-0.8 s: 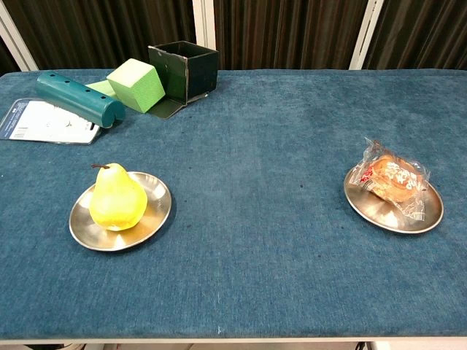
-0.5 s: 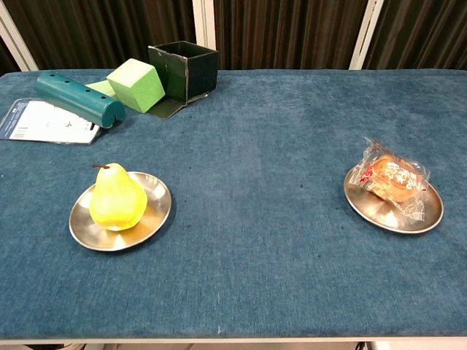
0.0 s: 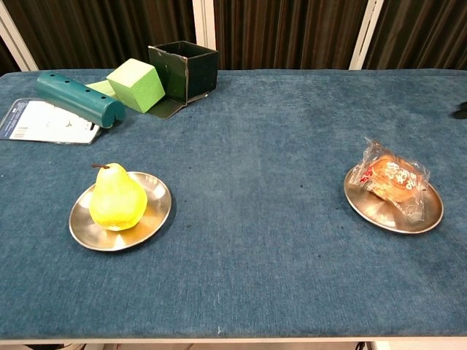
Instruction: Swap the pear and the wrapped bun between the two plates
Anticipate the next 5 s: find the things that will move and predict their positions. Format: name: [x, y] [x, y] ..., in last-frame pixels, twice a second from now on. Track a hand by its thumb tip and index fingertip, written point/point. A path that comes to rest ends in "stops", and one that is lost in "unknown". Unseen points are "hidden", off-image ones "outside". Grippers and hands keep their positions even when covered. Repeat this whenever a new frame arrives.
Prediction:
yellow pear: [117, 199] [117, 199] [117, 199] [117, 199] [117, 199] [117, 199] [118, 199] [113, 197] [174, 166] [262, 203] [299, 230]
plastic-wrapped bun: [393, 179] [393, 172] [352, 151] [265, 139] [228, 159] stops
left robot hand: outside outside outside outside outside outside [97, 231]/[124, 145] [136, 217]/[149, 170] [202, 192]/[205, 156] [287, 230]/[290, 195] [325, 236]/[345, 145]
right robot hand: [466, 190]/[452, 114] [432, 189]/[410, 132] [367, 172]/[344, 126] [282, 160]/[258, 104] [327, 172]/[291, 84] [438, 158]/[398, 45] outside outside outside outside outside

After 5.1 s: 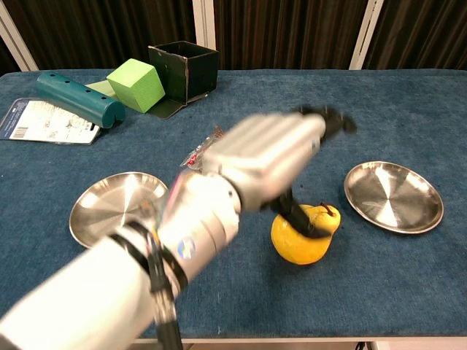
yellow pear: [304, 234] [300, 226] [299, 225] [299, 225] [299, 225] [299, 225] [299, 225] [299, 224] [300, 221] [354, 147] [391, 178]
plastic-wrapped bun: [228, 159] [228, 159] [223, 159] [218, 156] [168, 144] [144, 185] [138, 196] stops
left robot hand: [330, 234]/[355, 130] [257, 149]/[263, 75] [241, 162]/[243, 117] [234, 164]/[231, 137] [186, 154]/[186, 116] [150, 204]/[172, 138] [95, 190]/[129, 90] [1, 163]/[32, 45] [0, 164]/[25, 46] outside outside
right robot hand: outside outside outside outside outside outside [441, 198]/[421, 104] [331, 249]/[278, 165] [314, 249]/[283, 201] [365, 176]/[340, 128] [406, 203]/[371, 160]

